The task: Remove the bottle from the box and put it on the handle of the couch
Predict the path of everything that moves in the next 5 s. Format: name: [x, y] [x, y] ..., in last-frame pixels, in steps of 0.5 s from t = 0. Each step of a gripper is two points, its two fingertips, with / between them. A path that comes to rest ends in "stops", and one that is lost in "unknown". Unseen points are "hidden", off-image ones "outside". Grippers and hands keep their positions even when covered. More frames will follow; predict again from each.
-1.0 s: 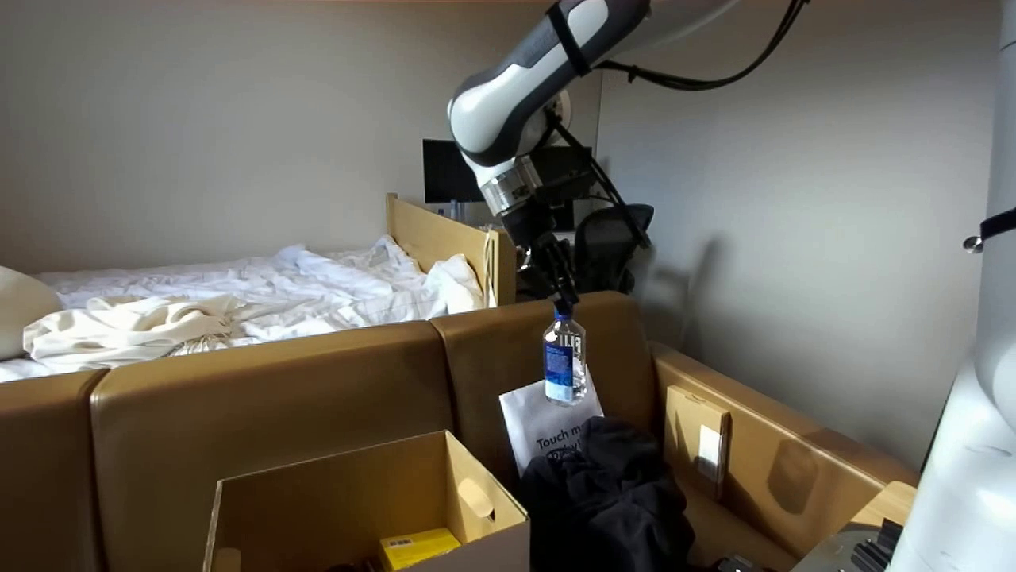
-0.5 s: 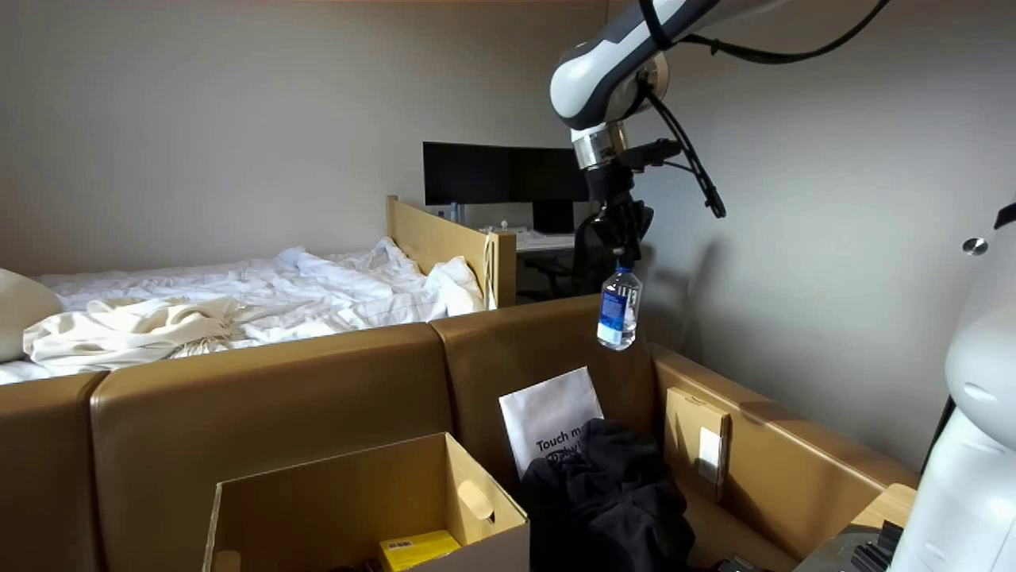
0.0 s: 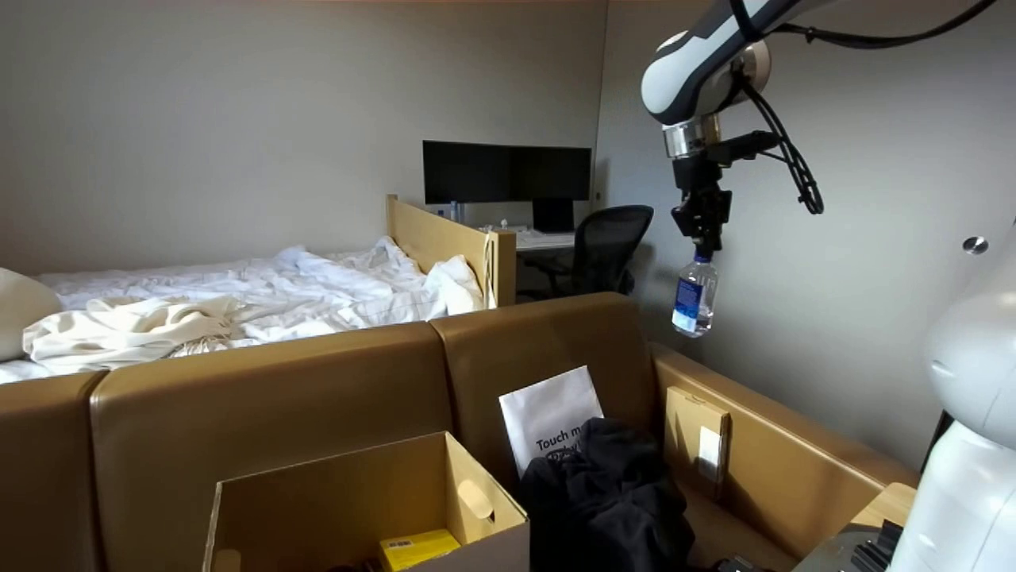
clear water bottle with blue cap: [694, 297] [738, 314] [770, 331] [784, 347] [797, 364] [806, 370] [803, 375] [793, 378] stops
gripper: [715, 252]/[705, 257] [787, 267]/[777, 271] [809, 310]/[801, 312] [824, 323]/[815, 326] [824, 321]/[815, 324] [833, 329]/[824, 331] [835, 335]/[825, 337] [816, 338]/[807, 341] [813, 345]/[804, 348] [814, 343]/[795, 348] [816, 321]/[791, 325]

